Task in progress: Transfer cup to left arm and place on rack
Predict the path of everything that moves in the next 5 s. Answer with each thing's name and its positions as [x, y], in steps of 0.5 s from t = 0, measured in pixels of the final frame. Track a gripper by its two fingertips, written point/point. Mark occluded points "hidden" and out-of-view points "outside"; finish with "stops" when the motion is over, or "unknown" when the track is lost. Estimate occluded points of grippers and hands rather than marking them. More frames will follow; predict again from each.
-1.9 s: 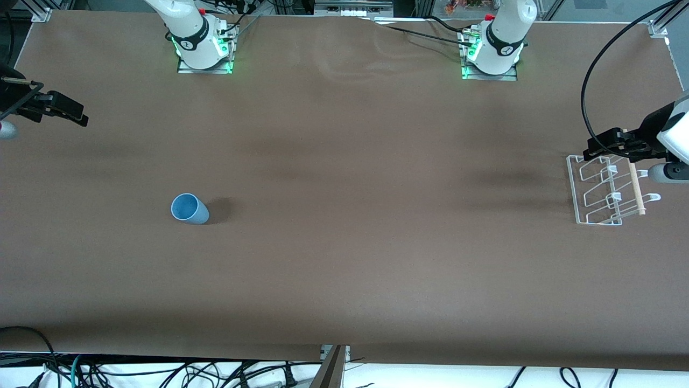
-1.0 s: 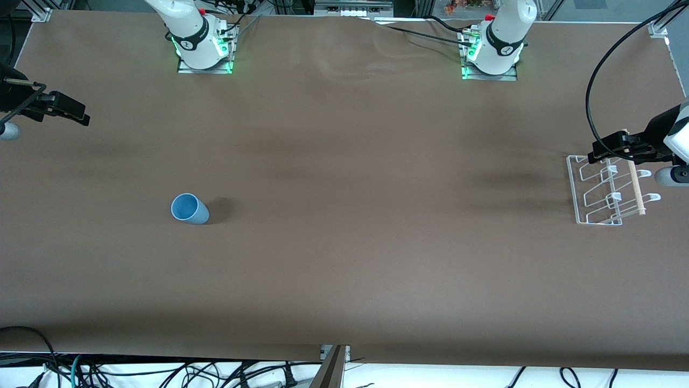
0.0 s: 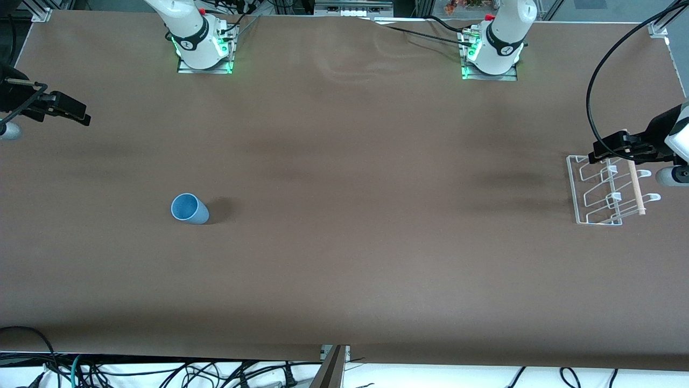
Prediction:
blue plastic cup: [189, 209] [189, 209] [189, 209] [189, 209] [189, 209] [189, 208] [189, 207] [191, 202] [243, 180] [299, 160] [345, 157]
robot's left gripper: [590, 159]/[632, 160] [590, 160]/[631, 161] [589, 160]/[631, 161] [585, 160]/[626, 161] [562, 160]/[600, 170] [536, 158]/[565, 182] [512, 160]/[532, 194] [493, 159]/[509, 196] [447, 156]/[459, 196] [400, 151]/[407, 191] [384, 144]/[389, 183]
robot's right gripper: [45, 118]/[87, 121] [47, 116]/[89, 119] [62, 126]/[102, 129] [90, 182]/[127, 184] [127, 200]/[160, 200] [154, 208]/[176, 208] [171, 208]/[173, 208] [171, 202]/[172, 202] [220, 177]/[221, 177] [281, 159]/[282, 159] [329, 157]/[329, 157]

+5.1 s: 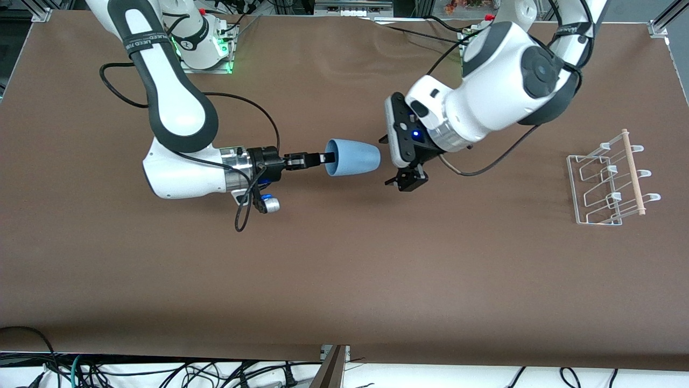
blue plastic cup: [352, 157] [368, 158] [368, 159] [407, 170] [448, 182] [533, 169] [624, 153] [642, 148] [643, 145] [640, 145] [631, 146]
robot's left gripper: [381, 144]/[387, 182] [367, 143]/[374, 180] [364, 151]/[372, 182] [367, 155]/[374, 183] [439, 167]/[451, 195] [549, 177]/[570, 201] [615, 143]/[637, 165] [639, 129]/[654, 153] [647, 132]/[653, 158] [645, 135]/[647, 160] [636, 135]/[638, 160]
robot's right gripper: [333, 157]/[334, 157] [350, 157]/[351, 157] [351, 159]/[351, 159] [350, 156]/[355, 156] [328, 157]/[345, 152] [250, 166]/[278, 157] [145, 174]/[185, 167] [58, 139]/[103, 139] [37, 131]/[78, 136] [45, 122]/[87, 126] [47, 122]/[89, 125]

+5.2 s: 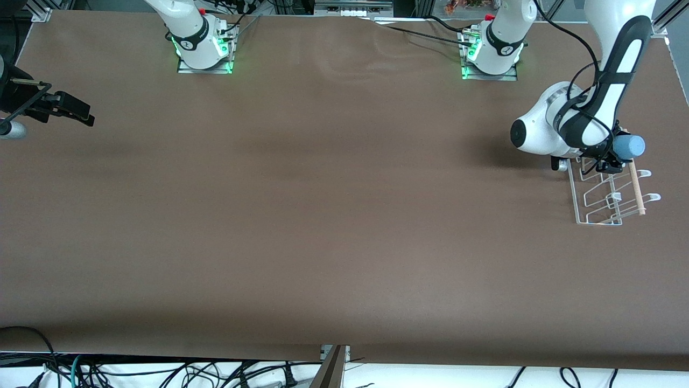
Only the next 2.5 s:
blue plastic cup: [627, 147] [618, 150] hidden [590, 157] stops
robot's left gripper: [630, 137]/[633, 161] [623, 140]/[626, 164] [630, 140]/[642, 170] [632, 147]/[661, 176] [617, 169]/[663, 192] [585, 166]/[631, 166]
robot's right gripper: [49, 119]/[91, 122] [57, 117]/[99, 119] [48, 109]/[91, 113] [32, 100]/[74, 102] [30, 103]/[74, 103] [36, 110]/[79, 110]

